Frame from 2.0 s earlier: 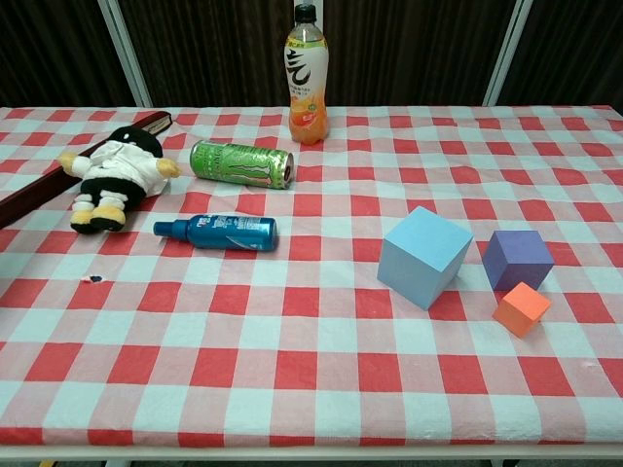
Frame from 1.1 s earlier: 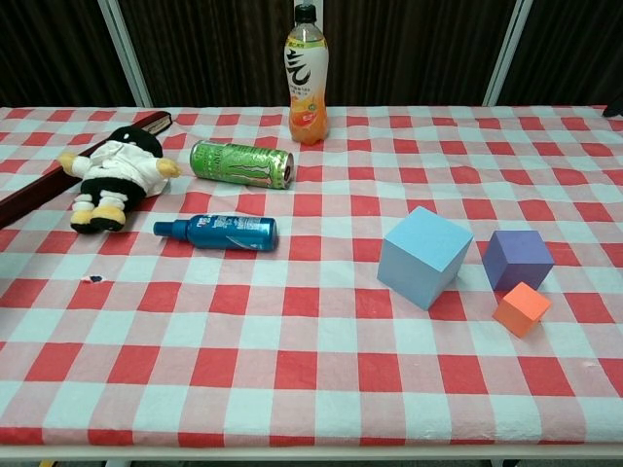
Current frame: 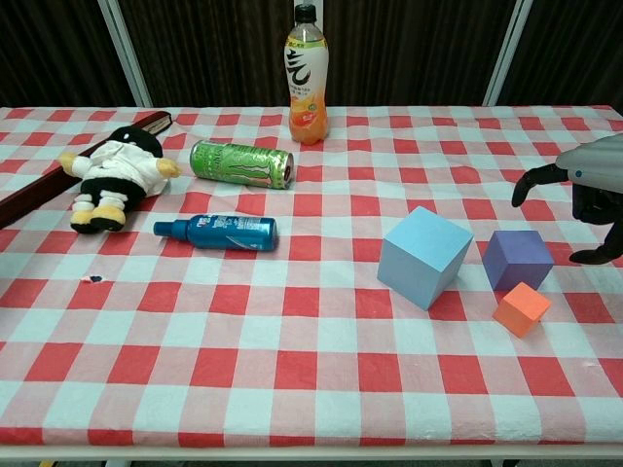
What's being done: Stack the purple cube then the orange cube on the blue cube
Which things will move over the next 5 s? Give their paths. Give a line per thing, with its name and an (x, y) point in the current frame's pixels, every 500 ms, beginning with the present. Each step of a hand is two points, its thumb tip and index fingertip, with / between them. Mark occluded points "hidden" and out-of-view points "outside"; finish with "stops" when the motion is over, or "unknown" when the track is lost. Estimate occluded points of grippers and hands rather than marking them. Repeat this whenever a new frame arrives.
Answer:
purple cube: (517, 260) (517, 260) (517, 260) (517, 260) (517, 260) (521, 239) (503, 174) (461, 170) (442, 204) (439, 199) (437, 206)
right robot hand: (571, 258)/(515, 204) (561, 272)/(507, 214) (552, 276)/(502, 220) (546, 277)/(504, 226) (543, 273)/(510, 232) (547, 250)/(515, 210) (537, 180)/(493, 140) (498, 170)/(445, 137) (480, 203)/(425, 173) (476, 195)/(419, 170) (473, 201)/(417, 178)

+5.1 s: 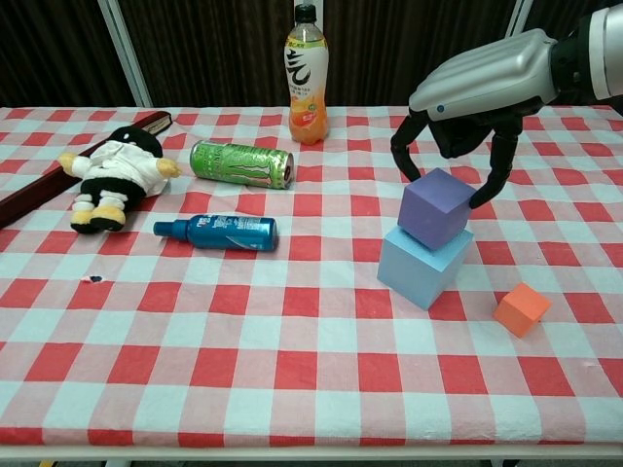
right robot hand: (472, 203)/(417, 181) (468, 205)/(413, 186) (472, 207)/(417, 186) (474, 212)/(419, 192) (482, 208)/(383, 172) (533, 171)/(439, 132) (607, 223)/(564, 191) (597, 293)/(543, 262) (574, 310)/(518, 279) (550, 302)/(496, 270) (552, 312)/(496, 282)

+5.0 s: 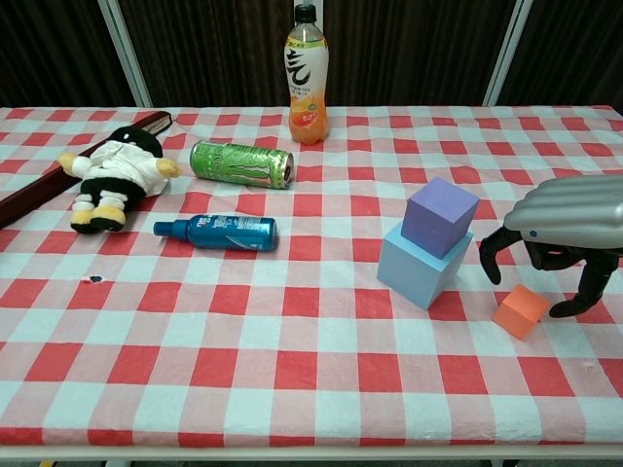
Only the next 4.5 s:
orange cube: (521, 311) (521, 311) (533, 278) (528, 180) (478, 138) (457, 153) (454, 171) (455, 173) (452, 181) (449, 180)
right robot hand: (552, 312)/(496, 282) (547, 322)/(500, 293) (556, 289)/(521, 261) (553, 192)/(516, 160) (502, 146)/(464, 118) (480, 158)/(441, 135) (478, 176)/(438, 153) (478, 176)/(437, 157) (473, 185)/(434, 163) (467, 175)/(406, 160)

